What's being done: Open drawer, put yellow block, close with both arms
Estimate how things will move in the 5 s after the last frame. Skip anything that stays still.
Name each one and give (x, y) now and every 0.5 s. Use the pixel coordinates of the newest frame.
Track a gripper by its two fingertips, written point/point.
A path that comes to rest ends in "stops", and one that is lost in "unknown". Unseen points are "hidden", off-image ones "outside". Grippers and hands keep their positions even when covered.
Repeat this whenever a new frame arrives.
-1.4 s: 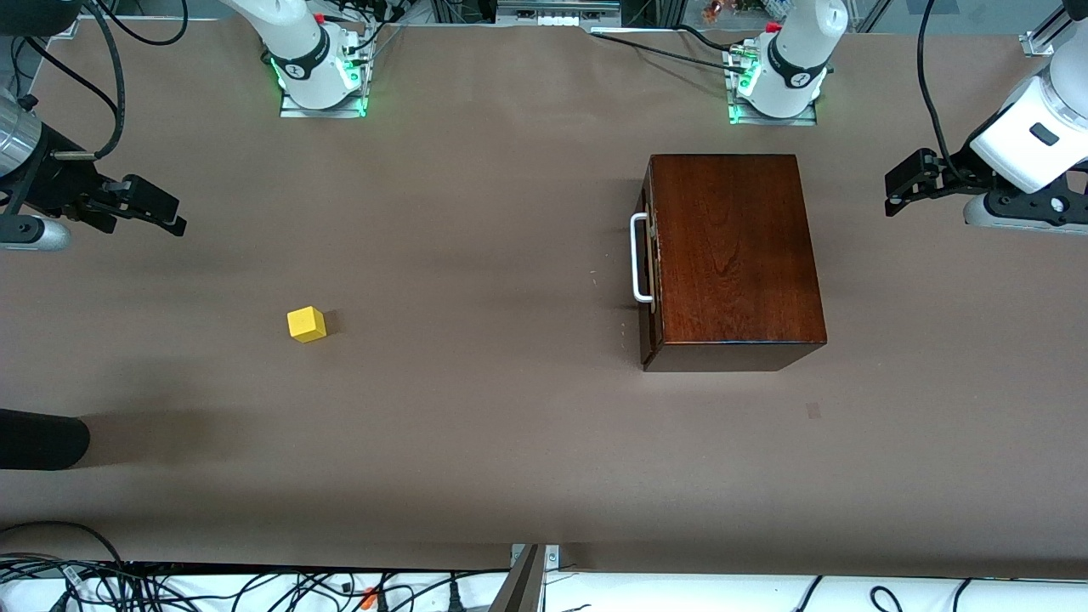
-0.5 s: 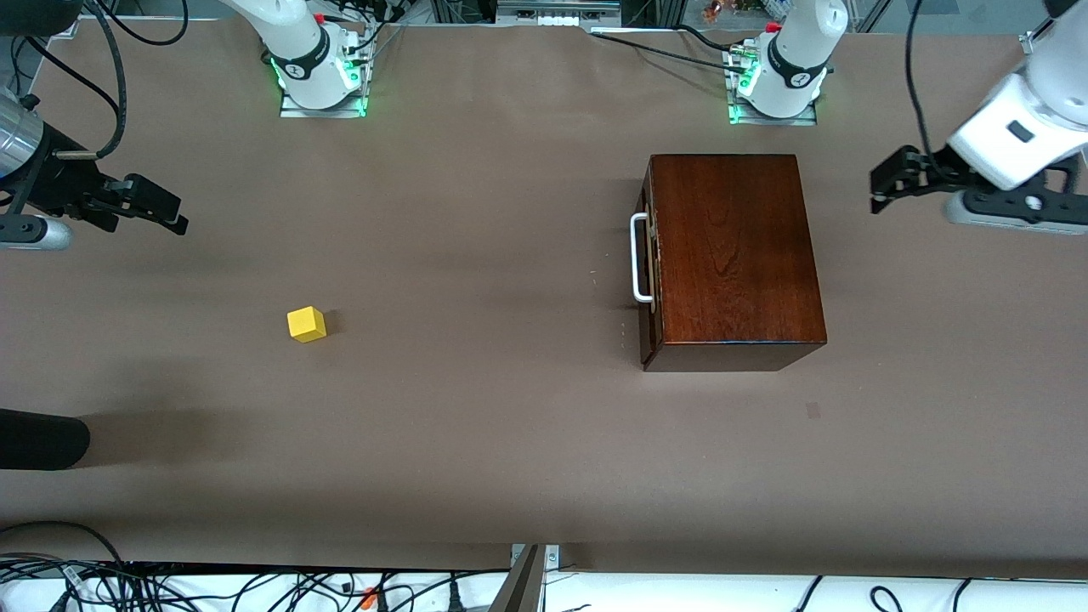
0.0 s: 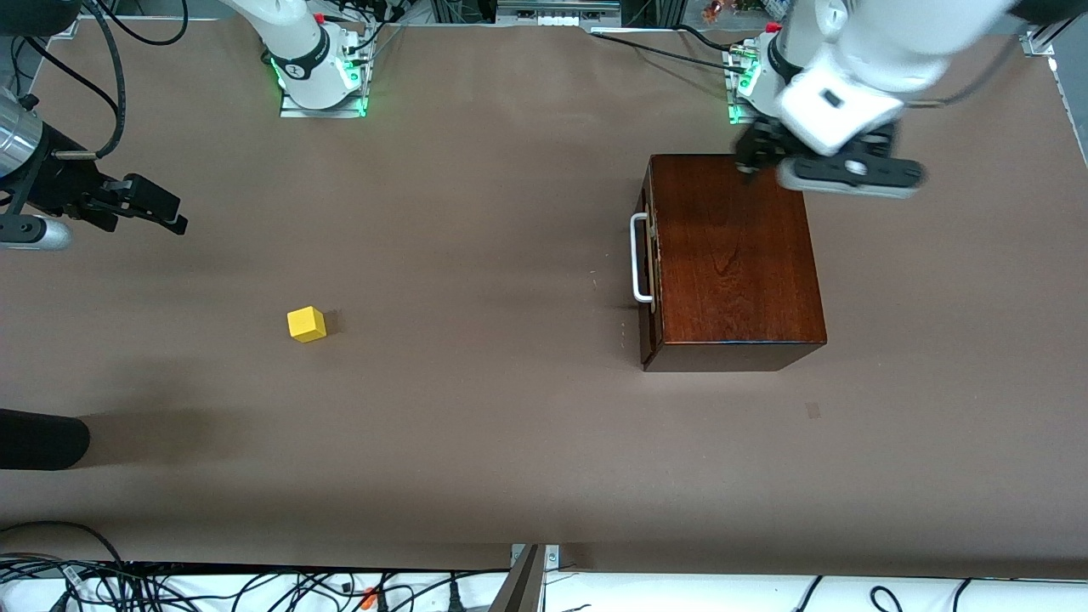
wooden drawer with white handle: (702, 260) (702, 260) (702, 260) (702, 260) (702, 260) (702, 260) (702, 260) (702, 260) (694, 260) (673, 260) (662, 260)
robot's left gripper: (746, 178)/(816, 184) (631, 147)/(697, 149) (567, 189)/(623, 185) (569, 238)/(620, 237) (586, 245)/(632, 244) (596, 254)/(642, 253) (595, 257)/(640, 254) (590, 261)/(636, 258) (581, 262)/(626, 258) (557, 258)/(602, 257) (545, 258)/(591, 256)
robot's right gripper: (117, 225)/(181, 228) (116, 225)/(180, 228) (116, 225)/(180, 228) (116, 226)/(181, 226) (113, 228)/(180, 225) (131, 239)/(196, 236) (172, 279)/(232, 277) (210, 304)/(263, 302) (254, 320)/(302, 310) (267, 334)/(312, 321) (279, 325)/(321, 314)

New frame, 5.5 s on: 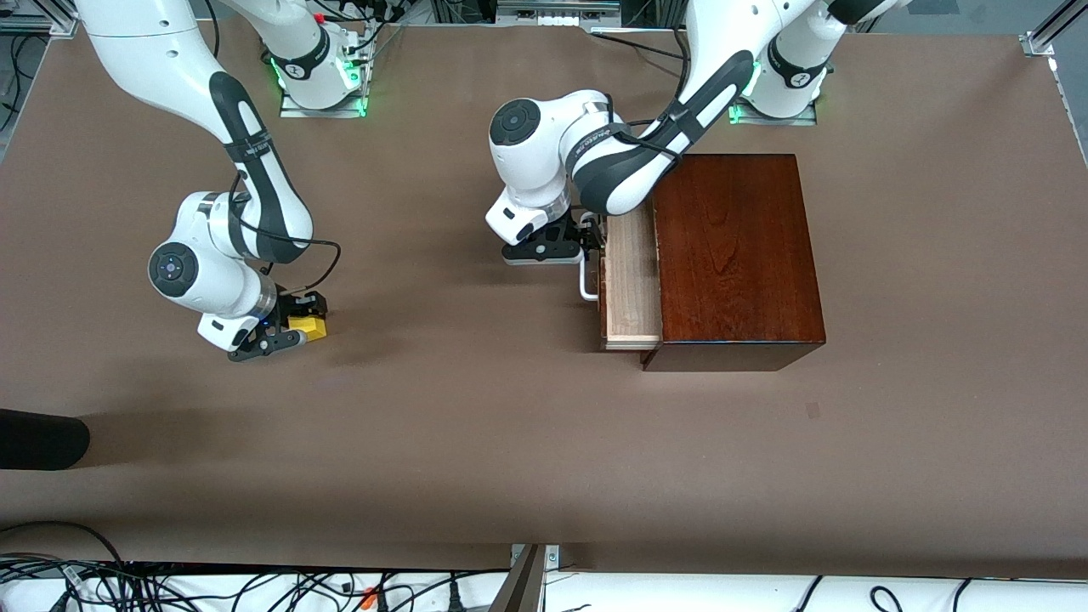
yellow block: (306, 323) (306, 323) (306, 323) (306, 328) (301, 336) (290, 332) (304, 308) (333, 277) (470, 239) (562, 221) (594, 221)
wooden drawer with white handle: (655, 260) (639, 260) (629, 260) (620, 260) stops
robot's left gripper: (537, 256)/(583, 255) (522, 255)/(568, 255) (513, 255)/(559, 254) (503, 253)/(550, 252) (501, 235)/(549, 233) (582, 236)/(640, 236) (723, 218)/(788, 223) (808, 218)/(876, 222) (882, 205)/(951, 207) (888, 205)/(958, 210) (897, 205)/(970, 212)
robot's right gripper: (288, 324)/(319, 315) (290, 324)/(317, 316) (291, 324)/(316, 317) (290, 329)/(315, 321) (284, 336)/(310, 328) (273, 336)/(300, 327) (252, 312)/(282, 301) (314, 276)/(344, 262) (456, 232)/(483, 211) (553, 230)/(571, 206) (585, 233)/(593, 207)

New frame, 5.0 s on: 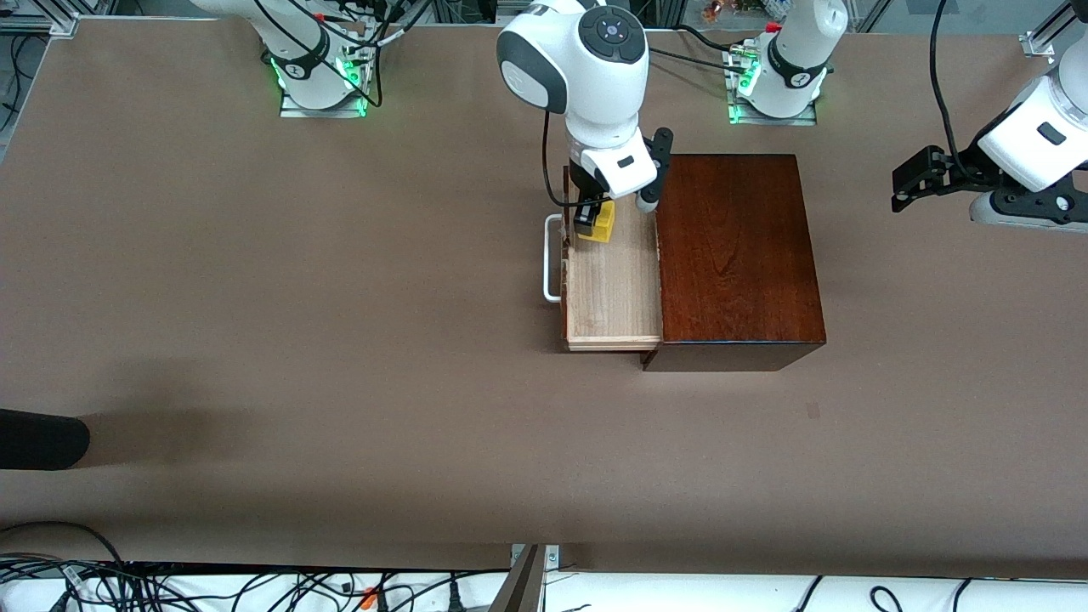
yellow block: (595, 221) (601, 233) (599, 238) (594, 246) stops
robot's left gripper: (897, 205)/(971, 212) (897, 205)/(970, 212) (896, 205)/(969, 213) (894, 206)/(967, 214) (894, 206)/(967, 214) (894, 206)/(967, 214) (894, 206)/(967, 214) (882, 205)/(952, 215) (848, 230)/(913, 240) (739, 195)/(801, 223) (579, 147)/(627, 187)
robot's right gripper: (586, 233)/(593, 208) (594, 246)/(598, 220) (593, 250)/(595, 224) (587, 258)/(587, 233) (587, 261)/(588, 236) (588, 262)/(588, 237) (585, 266)/(587, 224) (559, 257)/(569, 209) (409, 297)/(446, 242) (259, 287)/(314, 237) (142, 207)/(207, 176)

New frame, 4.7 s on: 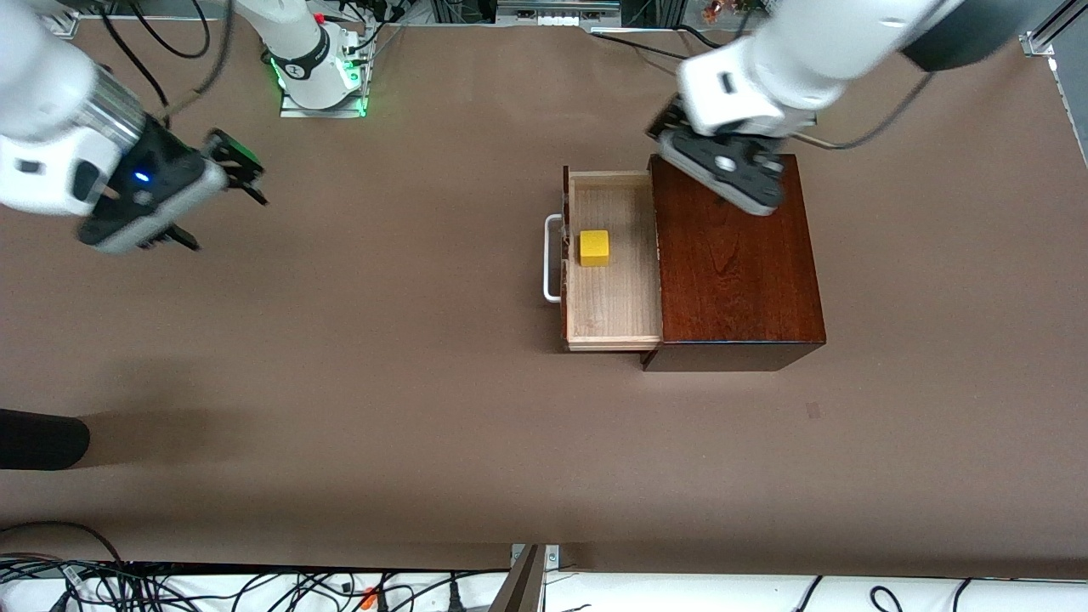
yellow block: (593, 248) (593, 248) (593, 248) (593, 248) (593, 248) (596, 249) (613, 249) (635, 248) (641, 248) hidden hidden
wooden drawer with white handle: (617, 260) (617, 260) (617, 260) (617, 260) (617, 260) (620, 261) (640, 262) (664, 262) (683, 261) (699, 260) (702, 260)
robot's left gripper: (659, 159)/(717, 196) (518, 159)/(554, 199) (484, 182)/(487, 227) (525, 231)/(520, 275) (544, 227)/(540, 271) (559, 232)/(557, 277) (576, 243)/(576, 288) (604, 251)/(606, 297) (618, 249)/(623, 296) (640, 249)/(645, 296) (648, 248)/(653, 295)
robot's right gripper: (198, 244)/(261, 203) (130, 199)/(194, 179) (130, 195)/(193, 188) (113, 202)/(180, 198) (106, 206)/(175, 202) (98, 206)/(167, 203) (91, 205)/(160, 203) stops

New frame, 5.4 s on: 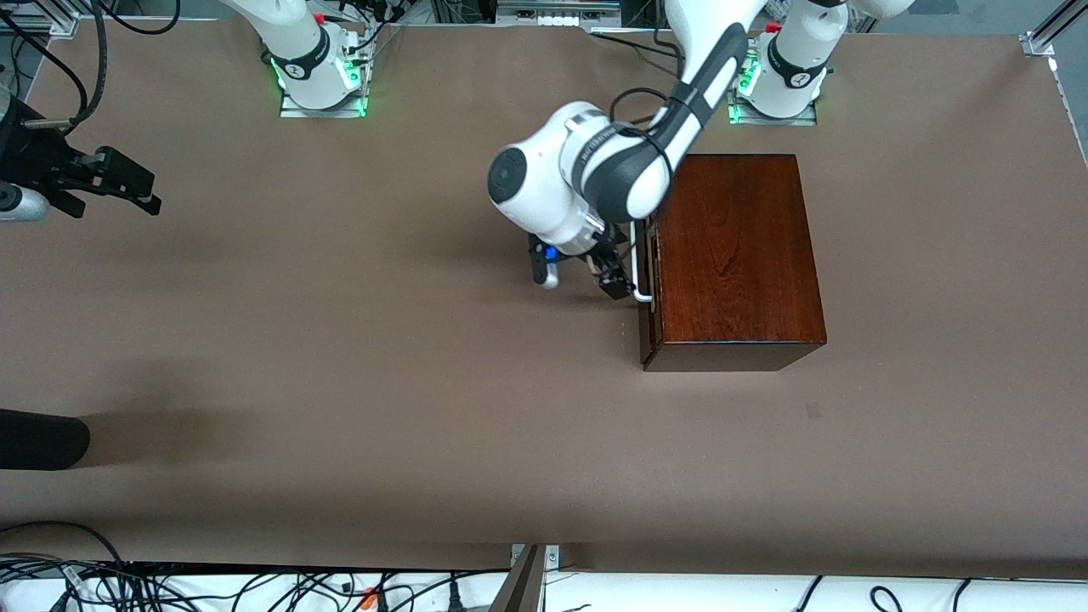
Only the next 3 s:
robot's left gripper: (622, 243)/(630, 287) (549, 221)/(584, 251) (604, 225)/(669, 235) (801, 234)/(876, 226) (880, 208)/(953, 206) (889, 207)/(962, 213) (892, 213)/(965, 218)

